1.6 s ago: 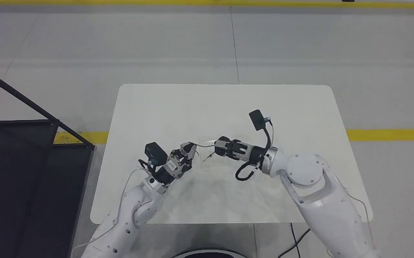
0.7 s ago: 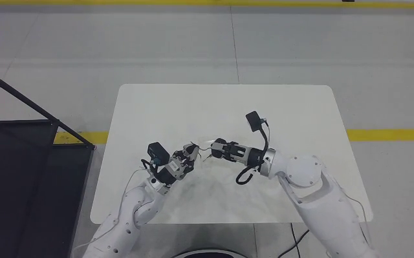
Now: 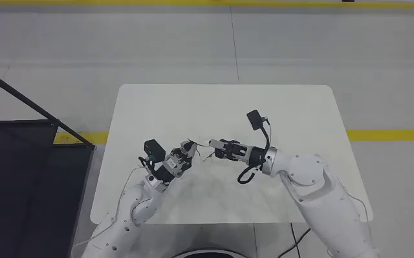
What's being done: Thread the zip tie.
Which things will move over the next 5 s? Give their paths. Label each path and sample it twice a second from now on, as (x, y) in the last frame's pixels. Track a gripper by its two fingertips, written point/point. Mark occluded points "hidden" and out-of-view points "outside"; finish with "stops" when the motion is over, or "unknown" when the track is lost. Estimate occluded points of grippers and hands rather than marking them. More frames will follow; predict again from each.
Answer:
black zip tie: (197, 144) (198, 142) (199, 139) (199, 136) (198, 135) (198, 135) (198, 135) (198, 135) (198, 135) (199, 135) (208, 126)
robot's left gripper: (196, 142)/(196, 142) (192, 136)/(192, 136) (195, 133)/(195, 133) (199, 132)/(199, 132) (198, 131)/(198, 131) (198, 131)/(198, 131) (198, 131)/(198, 131) (198, 131)/(198, 131) (198, 131)/(198, 131) (198, 131)/(198, 131) (190, 129)/(205, 137)
robot's right gripper: (210, 141)/(216, 147) (223, 143)/(239, 149) (217, 148)/(231, 145) (210, 145)/(222, 141) (210, 147)/(223, 142) (205, 146)/(211, 143) (205, 146)/(205, 146) (202, 148)/(208, 144) (201, 150)/(207, 145) (203, 147)/(204, 147) (205, 147)/(205, 147)

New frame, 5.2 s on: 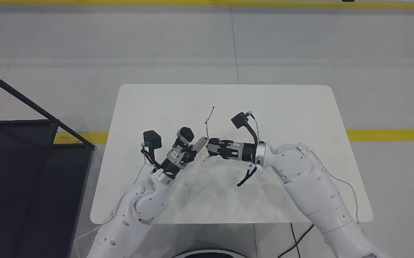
black zip tie: (208, 124) (215, 127) (215, 129) (214, 131) (216, 127) (219, 123) (222, 125) (221, 126) (218, 128) (215, 130) (216, 134)
robot's left gripper: (186, 129)/(206, 141) (186, 129)/(206, 141) (185, 130)/(206, 141) (182, 129)/(196, 137) (184, 130)/(197, 139) (188, 132)/(197, 135) (198, 142)/(194, 136) (201, 142)/(194, 133) (209, 139)/(206, 134) (209, 137)/(207, 134) (208, 136)/(208, 136)
robot's right gripper: (206, 146)/(206, 146) (213, 148)/(213, 148) (215, 157)/(215, 157) (218, 154)/(218, 154) (216, 143)/(216, 143) (218, 140)/(219, 140) (226, 138)/(226, 138) stops

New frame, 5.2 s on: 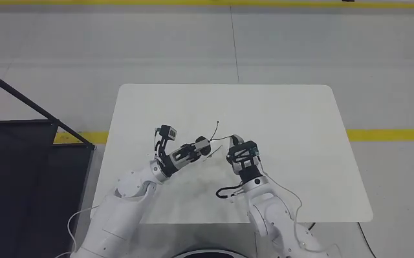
black zip tie: (217, 136) (222, 144) (227, 148) (235, 149) (235, 148) (227, 140) (224, 138) (222, 144) (217, 144) (215, 144) (213, 144)
robot's left gripper: (210, 141)/(210, 141) (213, 151)/(213, 151) (217, 159)/(217, 159) (220, 163)/(220, 163) (221, 166)/(221, 166) (216, 159)/(214, 155) (188, 149)/(172, 145) (183, 148)/(164, 144) (182, 147)/(164, 143) (171, 141)/(152, 139) (172, 143)/(155, 141)
robot's right gripper: (229, 137)/(229, 137) (235, 135)/(235, 135) (240, 133)/(240, 133) (249, 132)/(249, 132) (252, 132)/(253, 132) (238, 136)/(238, 136) (240, 144)/(240, 144) (239, 150)/(240, 150) (233, 158)/(234, 158) (232, 158)/(232, 158) (227, 158)/(228, 158)

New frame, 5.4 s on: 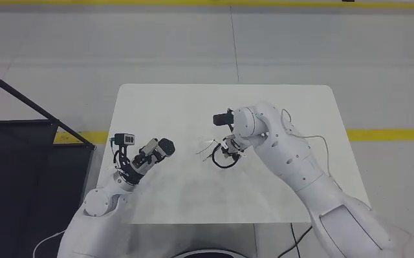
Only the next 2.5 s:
robot's right gripper: (223, 156)/(232, 154) (220, 158)/(232, 155) (212, 161)/(239, 152) (212, 155)/(240, 148) (224, 152)/(253, 146) (231, 147)/(267, 145)

